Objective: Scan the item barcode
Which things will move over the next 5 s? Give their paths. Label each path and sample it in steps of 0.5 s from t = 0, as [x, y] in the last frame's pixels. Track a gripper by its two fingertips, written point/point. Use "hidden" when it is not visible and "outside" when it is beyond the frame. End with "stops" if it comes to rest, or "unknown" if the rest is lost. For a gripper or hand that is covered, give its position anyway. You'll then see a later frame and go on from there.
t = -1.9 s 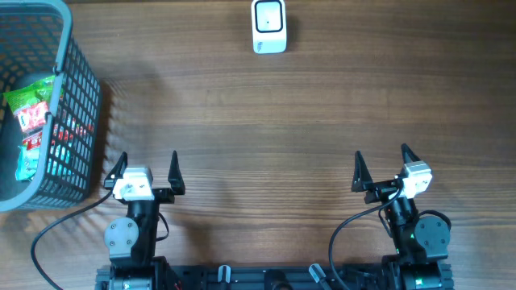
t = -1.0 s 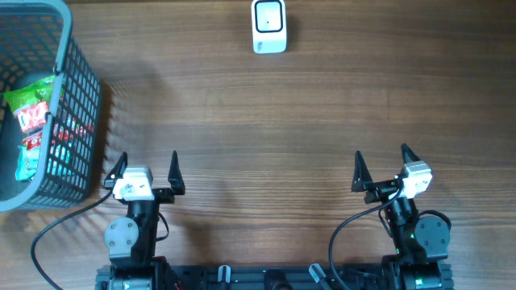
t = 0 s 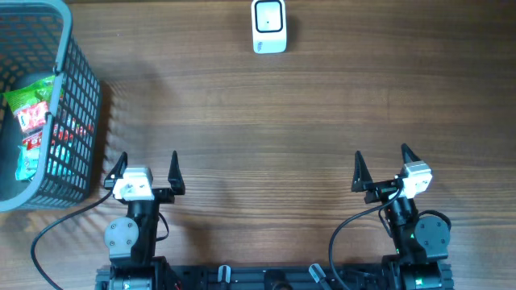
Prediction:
robot's left gripper: [128, 153]/[173, 153] [128, 153]/[173, 153] [127, 152]/[172, 150] [132, 165]/[173, 160] [80, 38]/[126, 20] outside/[18, 44] [13, 119]/[27, 79] [32, 123]/[41, 89] [50, 130]/[55, 110] outside [96, 89]/[112, 73]

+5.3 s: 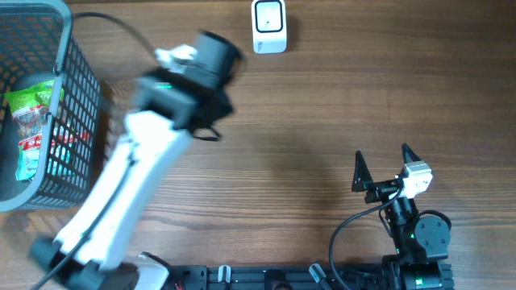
robot's left gripper: [202, 112]/[220, 105] [264, 146]/[280, 145] [246, 130]/[286, 131] [34, 59]/[71, 15] outside/[23, 85] [20, 131]/[40, 93] [29, 170]/[45, 134] [36, 168]/[51, 131] [14, 158]/[28, 119] [40, 166]/[54, 129] [43, 161]/[56, 125]

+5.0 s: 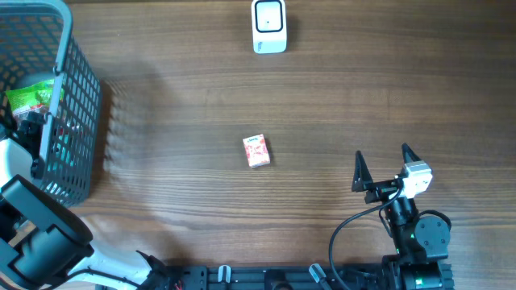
teal packet: [46, 154] [48, 156] [79, 129] [148, 127] [220, 162] [226, 176] stops
green snack bag: [39, 114] [39, 114] hidden hidden [39, 114] [39, 114] [39, 114] [39, 114] [39, 114] [18, 114] [76, 118]
red stick sachet: [55, 134] [58, 133] hidden hidden [58, 153] stops
robot's left gripper: [43, 161]/[56, 125] [57, 157]/[60, 148] [7, 112]/[10, 103] [166, 128]/[171, 125] [197, 156]/[232, 143] [41, 58]/[76, 22] outside/[22, 81] [40, 133]/[67, 103] [59, 128]/[63, 124] [8, 91]/[8, 90] [104, 115]/[104, 115]

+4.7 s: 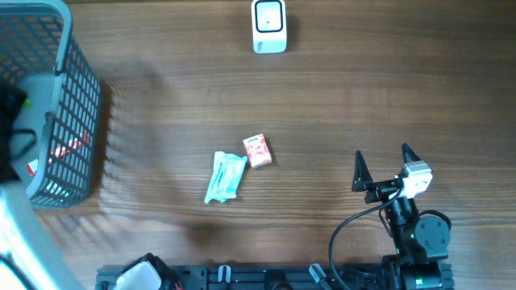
green snack bag: [5, 113] [123, 122] [198, 136] [204, 146] stops
red stick sachet: [58, 153] [58, 153] [58, 153] [58, 153] [58, 153] [58, 153] [58, 151] [35, 129] hidden [24, 159] hidden
robot's left gripper: [1, 91]/[1, 91] [149, 121]/[150, 121] [202, 162]/[212, 157] [153, 73]/[180, 55] [7, 125]/[25, 87] [49, 168]/[54, 133] [58, 153]/[58, 152] [19, 115]/[19, 115] [125, 119]/[125, 119] [214, 147]/[215, 146] [43, 73]/[68, 34]

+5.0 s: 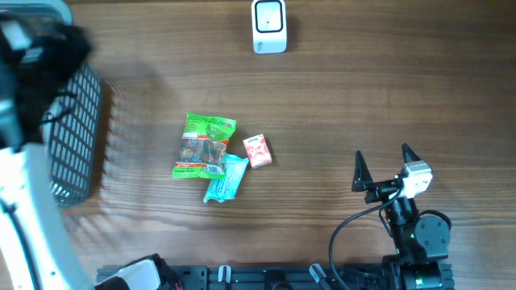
red stick sachet: hidden [24, 159] [24, 158] [25, 157] [25, 152] [24, 152] [26, 148] [28, 142] [85, 137] [203, 145] [269, 158]
robot's left gripper: [43, 73]/[68, 34] outside [10, 167]/[12, 143] [23, 171]/[24, 147] [32, 156]/[32, 144] [13, 153]/[13, 125] [26, 158]/[25, 135] [40, 152]/[40, 152] outside [215, 125]/[215, 125] [267, 160]/[270, 160]

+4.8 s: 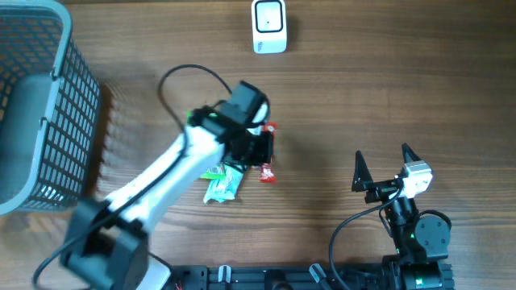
red stick sachet: [268, 152] [270, 166] [272, 179] stops
robot's left gripper: [266, 157]/[266, 157] [226, 146]/[263, 140] [67, 122]/[101, 84] [2, 188]/[20, 139] [42, 204]/[57, 164] [43, 208]/[58, 169] [51, 196]/[56, 184] [26, 196]/[42, 155] [57, 206]/[67, 179] [43, 184]/[47, 171] [43, 198]/[55, 164]

